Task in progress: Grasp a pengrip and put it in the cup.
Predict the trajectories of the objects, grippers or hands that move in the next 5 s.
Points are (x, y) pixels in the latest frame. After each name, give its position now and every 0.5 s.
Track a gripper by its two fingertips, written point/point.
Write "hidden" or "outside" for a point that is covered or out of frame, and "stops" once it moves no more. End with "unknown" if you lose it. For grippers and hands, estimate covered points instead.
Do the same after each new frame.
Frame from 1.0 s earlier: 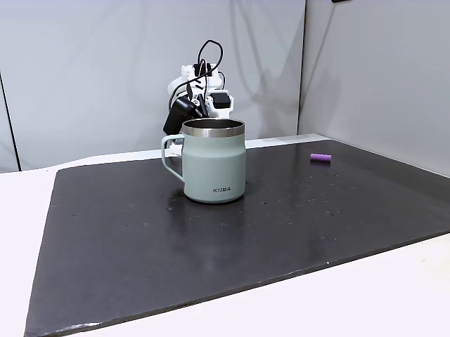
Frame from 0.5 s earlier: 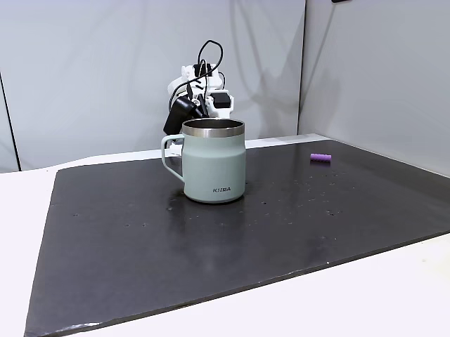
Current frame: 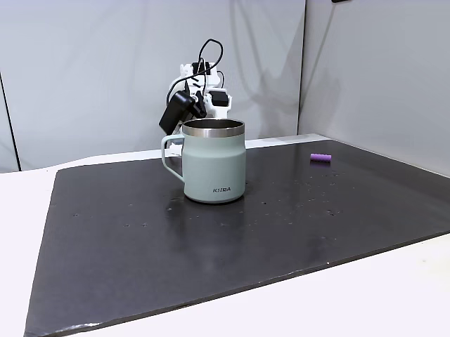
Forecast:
purple pen grip: (321, 158) (321, 158) (321, 158) (321, 158) (321, 158) (321, 158) (321, 158) (319, 160) (309, 147) (289, 113) (248, 90)
white robot gripper: (214, 145)/(218, 144) (242, 102)/(245, 99) (273, 86)/(276, 84) (304, 104)/(308, 101) (309, 128)/(313, 122) (313, 152)/(318, 143) (318, 164)/(322, 156) (321, 164)/(323, 158) (311, 151)/(315, 146) (288, 118)/(295, 113) (245, 95)/(254, 90)

